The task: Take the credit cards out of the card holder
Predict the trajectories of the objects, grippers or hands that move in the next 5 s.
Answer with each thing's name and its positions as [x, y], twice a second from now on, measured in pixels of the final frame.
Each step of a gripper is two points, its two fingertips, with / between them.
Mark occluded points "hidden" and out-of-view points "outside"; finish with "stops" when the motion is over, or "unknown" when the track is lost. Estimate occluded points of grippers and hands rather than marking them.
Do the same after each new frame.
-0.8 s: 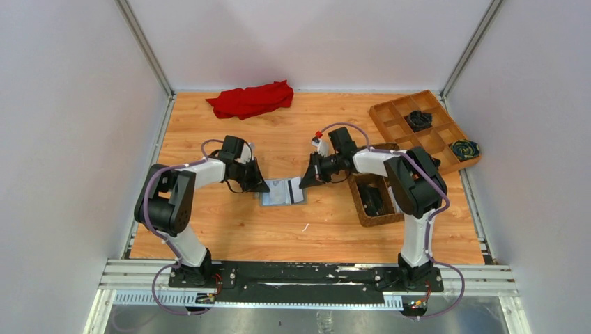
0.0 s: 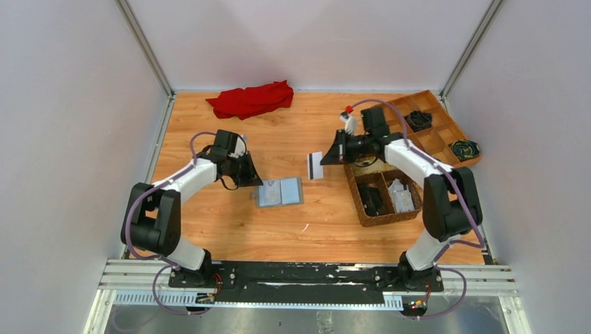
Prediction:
robot's left gripper: [262, 183]/[263, 183] [262, 174]/[262, 174] [263, 175]/[264, 174] [264, 175]/[265, 175] [264, 175]/[265, 175] [266, 184]/[267, 184] [265, 191]/[265, 191] [263, 191]/[264, 190] [264, 190]/[268, 188] [266, 192]/[272, 188] [267, 193]/[273, 190]
robot's right gripper: [320, 163]/[320, 163] [378, 158]/[378, 158] [409, 169]/[409, 169] [410, 176]/[410, 176] [394, 185]/[401, 184] [321, 158]/[326, 158] [284, 188]/[287, 189] [283, 189]/[287, 190] [288, 188]/[294, 189] [294, 184]/[301, 185] [295, 187]/[301, 188]

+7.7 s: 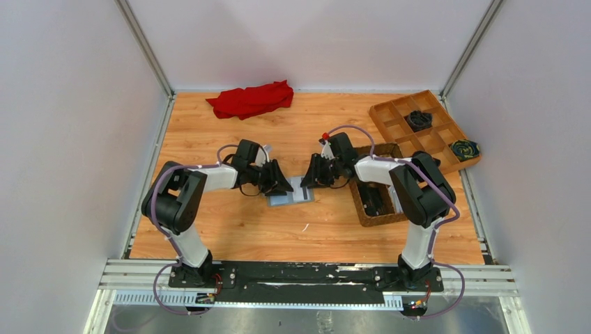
robot's left gripper: [288, 193]/[293, 190] [287, 194]/[293, 191] [288, 194]/[293, 190] [288, 194]/[292, 191] [290, 192]/[290, 192] [288, 192]/[288, 192] [286, 193]/[286, 193] [286, 193]/[287, 192] [286, 192]/[287, 192] [283, 193]/[283, 193] [278, 194]/[278, 194]

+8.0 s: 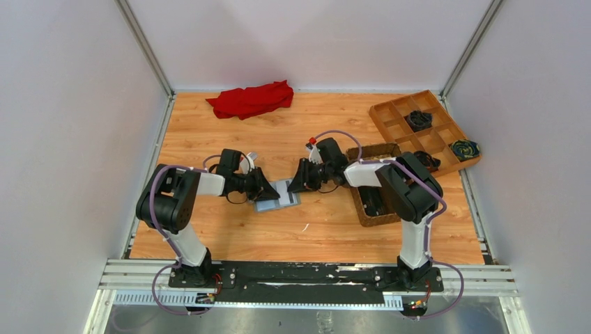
robot's right gripper: [287, 190]/[291, 191] [285, 191]/[290, 192] [285, 191]/[289, 192] [285, 192]/[289, 193] [286, 191]/[290, 192] [281, 185]/[285, 186] [274, 182]/[278, 183] [278, 179]/[282, 180] stops

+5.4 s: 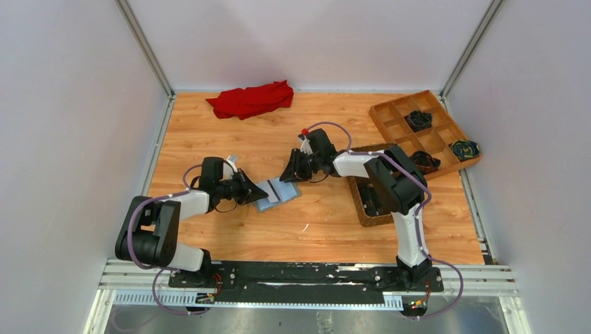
white striped credit card: [270, 191] [265, 193] [261, 190] [268, 181] [273, 175] [281, 167] [292, 158] hidden [397, 184] [400, 188] [400, 189]
robot's left gripper: [268, 195]/[268, 195] [262, 197]/[262, 197] [260, 193]/[260, 193] [265, 184]/[265, 184] [270, 178]/[270, 178] [270, 179]/[270, 178] [258, 173]/[266, 171] [257, 176]/[265, 174] [258, 175]/[265, 173] [258, 176]/[265, 173] [251, 162]/[260, 160]
robot's right gripper: [281, 179]/[285, 180] [281, 179]/[285, 180] [282, 179]/[287, 180] [284, 182]/[292, 182] [277, 178]/[279, 178] [277, 177]/[277, 177] [325, 156]/[325, 156] [399, 169]/[399, 169] [406, 185]/[406, 185] [398, 188]/[404, 186] [370, 148]/[396, 144]

